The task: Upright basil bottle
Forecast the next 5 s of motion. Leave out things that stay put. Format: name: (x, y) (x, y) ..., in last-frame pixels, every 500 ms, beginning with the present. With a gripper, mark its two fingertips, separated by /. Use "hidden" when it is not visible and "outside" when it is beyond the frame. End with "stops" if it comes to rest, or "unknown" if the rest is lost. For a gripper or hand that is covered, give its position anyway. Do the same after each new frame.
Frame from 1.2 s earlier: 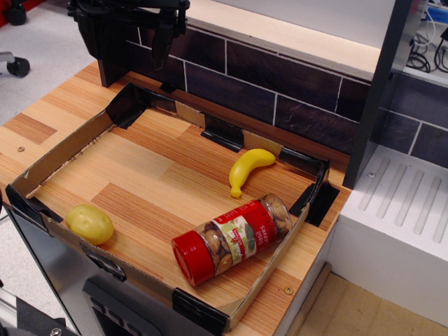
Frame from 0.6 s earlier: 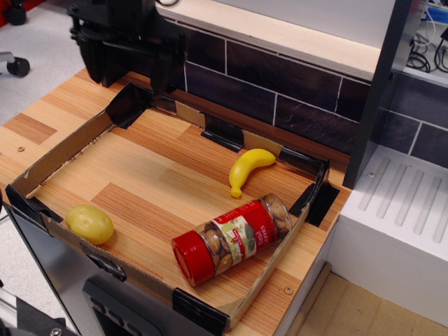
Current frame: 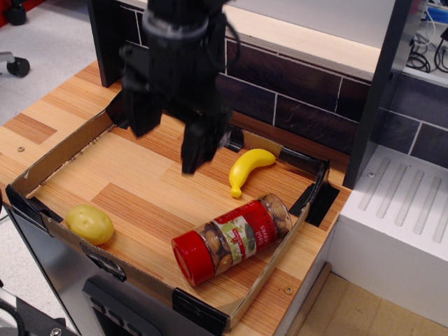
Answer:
basil bottle with red cap: (232, 239) (232, 239) (232, 239) (231, 236) (228, 232) (224, 229) (192, 220) (160, 211) (147, 206) (157, 216) (162, 214)
black robot gripper: (139, 135)/(189, 172) (134, 187)/(176, 230) (138, 219)/(180, 264) (148, 233)/(189, 278) (153, 247)/(193, 292) (152, 240)/(191, 286) (130, 215)/(172, 259) (108, 190)/(152, 232) (102, 176)/(151, 215) (118, 163)/(172, 199) (131, 112)/(190, 141)

